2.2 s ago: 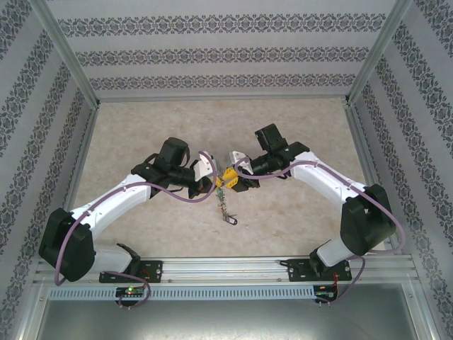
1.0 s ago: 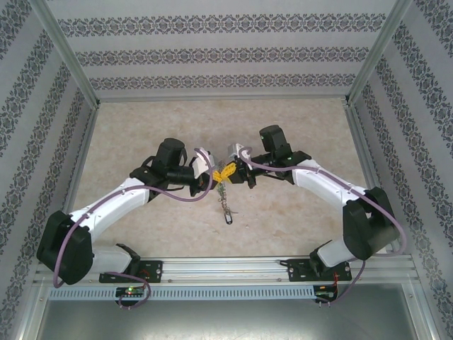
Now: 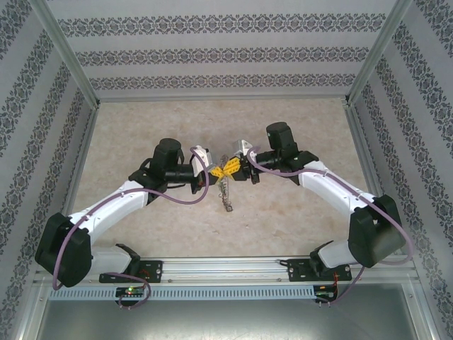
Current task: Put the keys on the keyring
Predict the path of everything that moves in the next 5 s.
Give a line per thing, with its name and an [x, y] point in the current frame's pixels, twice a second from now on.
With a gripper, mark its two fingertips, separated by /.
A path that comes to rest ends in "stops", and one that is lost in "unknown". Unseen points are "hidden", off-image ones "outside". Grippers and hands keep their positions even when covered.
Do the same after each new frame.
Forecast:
large metal keyring with tagged keys: [224, 180] [223, 181] [222, 183] [221, 184] [222, 176] [223, 172] [217, 171] [219, 180] [225, 192] stops
robot's left gripper: [223, 174]/[223, 175] [221, 178]/[221, 178] [221, 179]/[221, 179] [220, 176]/[221, 177] [217, 170]/[218, 174] [218, 165]/[219, 169] [215, 166]/[216, 170] [207, 170]/[211, 177] [202, 168]/[211, 178] [219, 184]/[228, 192] [222, 180]/[228, 185]
robot's right gripper: [225, 173]/[225, 170] [226, 180]/[225, 172] [225, 182]/[225, 177] [223, 176]/[223, 176] [225, 166]/[225, 166] [221, 165]/[221, 165] [217, 160]/[217, 160] [221, 173]/[221, 173] [226, 182]/[226, 181] [228, 176]/[228, 176] [225, 171]/[225, 171]

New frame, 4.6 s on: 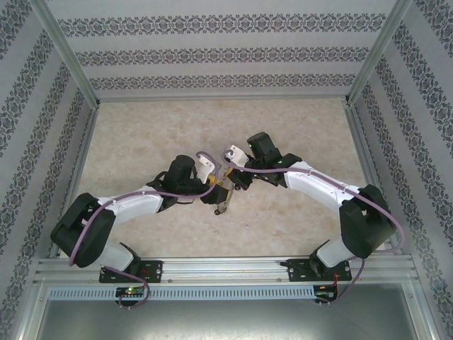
large metal keyring with tagged keys: [225, 191] [224, 189] [226, 183] [227, 176] [229, 170] [234, 163] [237, 159] [237, 163] [232, 160] [246, 165] [239, 170]
robot's left gripper: [221, 184]/[230, 192] [221, 181]/[228, 186] [221, 181]/[226, 184] [220, 182]/[221, 183] [219, 174]/[220, 175] [222, 168]/[223, 168] [227, 162]/[228, 162] [208, 153]/[216, 151] [184, 151]/[195, 148] [161, 153]/[181, 148] [145, 159]/[167, 151]
robot's right gripper: [228, 175]/[228, 175] [225, 170]/[225, 170] [225, 164]/[226, 164] [227, 168]/[228, 166] [244, 164]/[253, 157] [251, 164]/[259, 169] [243, 161]/[247, 166] [242, 164]/[242, 164] [238, 159]/[239, 159] [251, 163]/[252, 163] [241, 170]/[241, 169]

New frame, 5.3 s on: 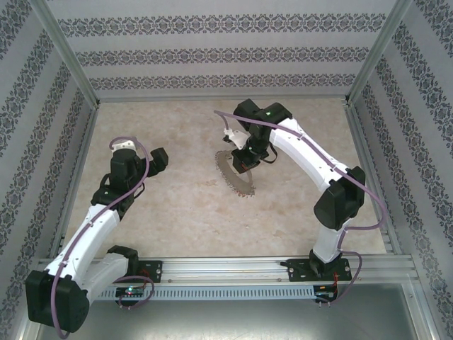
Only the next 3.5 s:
large metal keyring with tagged keys: [236, 173] [239, 176] [242, 179] stops
robot's left gripper: [138, 160]/[161, 152] [135, 166]/[158, 157] [135, 168]/[159, 160] [137, 166]/[162, 160] [135, 160]/[161, 162] [134, 170]/[159, 171] [137, 162]/[161, 163] [137, 160]/[160, 161]
robot's right gripper: [239, 172]/[239, 172] [223, 173]/[223, 173] [252, 176]/[256, 177] [261, 171]/[270, 173] [280, 155]/[305, 153] [296, 171]/[321, 173] [294, 159]/[318, 160] [297, 153]/[321, 155]

